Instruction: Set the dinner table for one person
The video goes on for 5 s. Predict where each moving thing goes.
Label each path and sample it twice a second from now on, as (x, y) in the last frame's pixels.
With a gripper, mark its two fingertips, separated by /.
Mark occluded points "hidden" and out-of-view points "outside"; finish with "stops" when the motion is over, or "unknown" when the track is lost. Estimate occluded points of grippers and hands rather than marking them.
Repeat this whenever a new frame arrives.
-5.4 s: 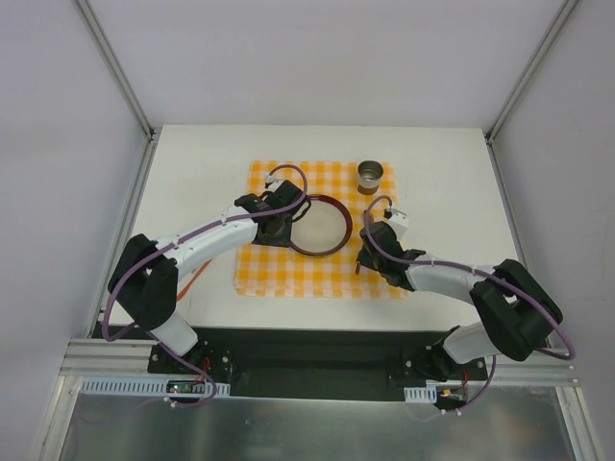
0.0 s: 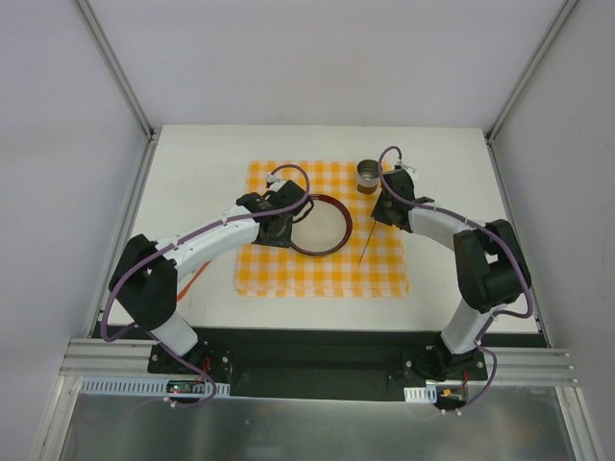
robot's right gripper: (377, 215)/(377, 215) (370, 213)/(370, 213) (359, 220)/(366, 220) (364, 220)/(372, 220) (371, 216)/(376, 216) (378, 209)/(382, 209) (376, 210)/(380, 211) (372, 209)/(376, 209) (371, 208)/(375, 208) (371, 205)/(375, 205) (369, 224)/(373, 225)

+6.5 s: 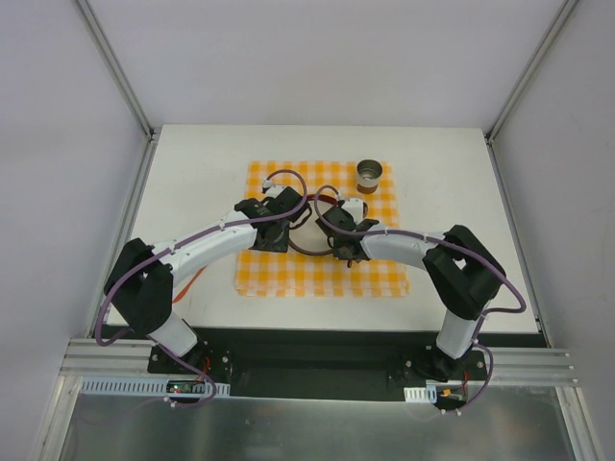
robot's left gripper: (261, 245)/(275, 246) (261, 245)/(275, 246) (261, 245)/(275, 247) (261, 245)/(275, 246) (260, 246)/(274, 248) (257, 262)/(271, 263) (268, 267)/(269, 267) (268, 266)/(269, 266) (266, 263)/(266, 263) (254, 258)/(267, 260) (256, 256)/(271, 258)
robot's right gripper: (346, 252)/(347, 252) (347, 252)/(348, 252) (353, 255)/(355, 256) (361, 261)/(364, 262) (366, 254)/(369, 254) (377, 216)/(380, 217) (382, 218)/(385, 218) (390, 214)/(393, 215) stops

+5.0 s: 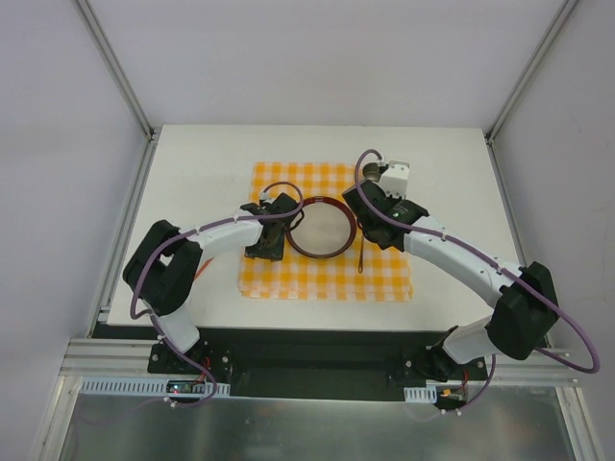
robot's left gripper: (256, 257)/(271, 258) (255, 255)/(270, 256) (246, 243)/(264, 242) (227, 242)/(245, 240) (205, 245)/(222, 242) (207, 256)/(223, 253) (209, 257)/(224, 254) (213, 260)/(230, 257) (226, 258)/(227, 257) (226, 256)/(250, 248) (226, 254)/(256, 244)
robot's right gripper: (387, 214)/(391, 215) (385, 218)/(389, 219) (352, 233)/(355, 233) (341, 226)/(344, 225) (355, 217)/(359, 217) (357, 220)/(360, 220) (361, 220)/(364, 220) (364, 217)/(368, 217) (365, 220)/(369, 220) (370, 223)/(374, 223) (368, 224)/(372, 224)

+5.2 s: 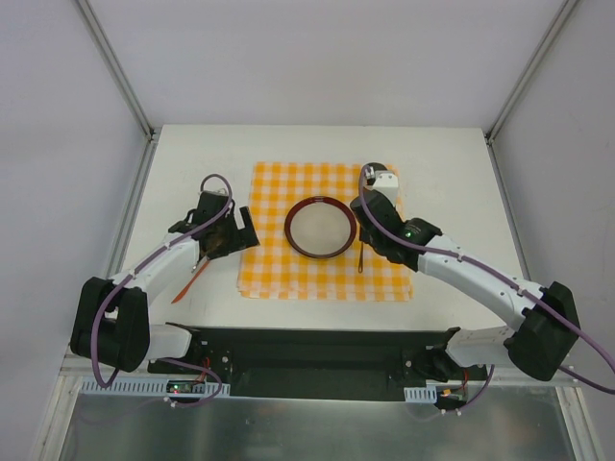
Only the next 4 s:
robot's left gripper: (229, 251)/(259, 242) (231, 246)/(261, 238) (208, 250)/(233, 245) (204, 259)/(227, 254) (205, 267)/(225, 263) (202, 272)/(222, 267) (202, 268)/(223, 261) (203, 263)/(223, 256) (205, 261)/(222, 255)

